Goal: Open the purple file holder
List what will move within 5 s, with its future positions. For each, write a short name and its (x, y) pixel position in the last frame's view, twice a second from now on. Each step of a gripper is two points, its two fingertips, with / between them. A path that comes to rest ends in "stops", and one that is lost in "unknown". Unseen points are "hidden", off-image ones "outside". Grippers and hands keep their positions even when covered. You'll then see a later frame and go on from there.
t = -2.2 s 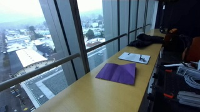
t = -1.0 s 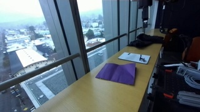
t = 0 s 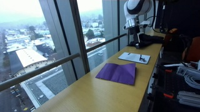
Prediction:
purple file holder: (118, 73) (118, 73) (118, 73) (118, 73) (118, 73) (118, 71) (119, 67) (121, 62) (121, 58) (121, 55) (115, 57)
gripper: (138, 48)/(138, 49) (136, 53)/(135, 55) (133, 58)/(132, 60) (132, 63)/(131, 65) (132, 64)/(131, 66) (131, 65)/(131, 66) (129, 58)/(129, 58) (130, 45)/(130, 45) (130, 39)/(130, 39) (130, 41)/(130, 41) (124, 40)/(124, 40)

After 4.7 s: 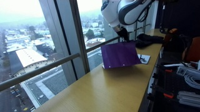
purple file holder: (120, 56) (113, 57) (108, 58) (106, 60) (107, 62) (108, 64) (110, 64) (112, 65) (113, 66) (114, 71) (115, 73)
gripper: (129, 41)/(129, 41) (122, 40)/(122, 41) (117, 44)/(117, 44) (117, 50)/(117, 50) (118, 56)/(118, 56) (122, 58)/(122, 59) (126, 62)/(126, 62) (127, 63)/(127, 63) (127, 65)/(128, 65) (126, 62)/(129, 70) (124, 58)/(128, 71)

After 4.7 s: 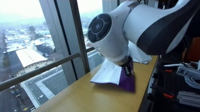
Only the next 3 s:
gripper: (125, 60)/(129, 71) (124, 55)/(127, 66) (126, 46)/(127, 52) (124, 38)/(127, 42) (126, 35)/(131, 36) stops

